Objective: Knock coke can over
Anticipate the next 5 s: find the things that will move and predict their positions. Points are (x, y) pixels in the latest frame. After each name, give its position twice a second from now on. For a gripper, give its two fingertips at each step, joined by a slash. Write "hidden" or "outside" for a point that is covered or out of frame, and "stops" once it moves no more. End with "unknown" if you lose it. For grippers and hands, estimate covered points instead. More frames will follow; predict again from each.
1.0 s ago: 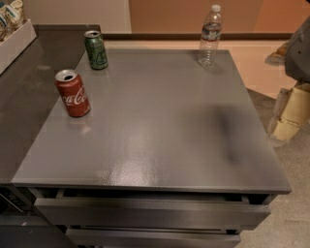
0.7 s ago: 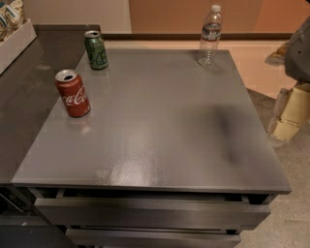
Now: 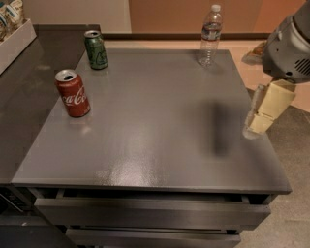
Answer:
robot gripper: (249, 135)/(245, 60) (219, 129)/(217, 61) (189, 121)/(190, 59) (161, 114)/(166, 57) (135, 110)/(141, 58) (115, 112)/(121, 64) (99, 114)/(106, 66) (84, 116)/(93, 68) (73, 116)/(82, 68) (68, 110)/(77, 70) (64, 99)/(73, 77)

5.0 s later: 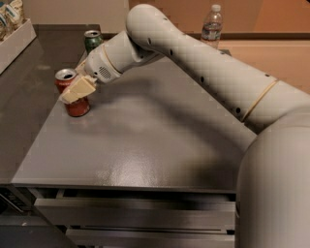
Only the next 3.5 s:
red Coca-Cola can: (73, 93) (77, 90) (85, 88) (105, 85) (120, 89) (132, 97) (139, 103) (130, 113)
robot gripper: (64, 99)/(73, 77) (68, 97)/(76, 74) (78, 95)/(84, 71) (100, 95)/(101, 69) (117, 102)/(113, 75) (132, 111)/(124, 85) (141, 119)/(128, 92) (151, 127)/(118, 77)

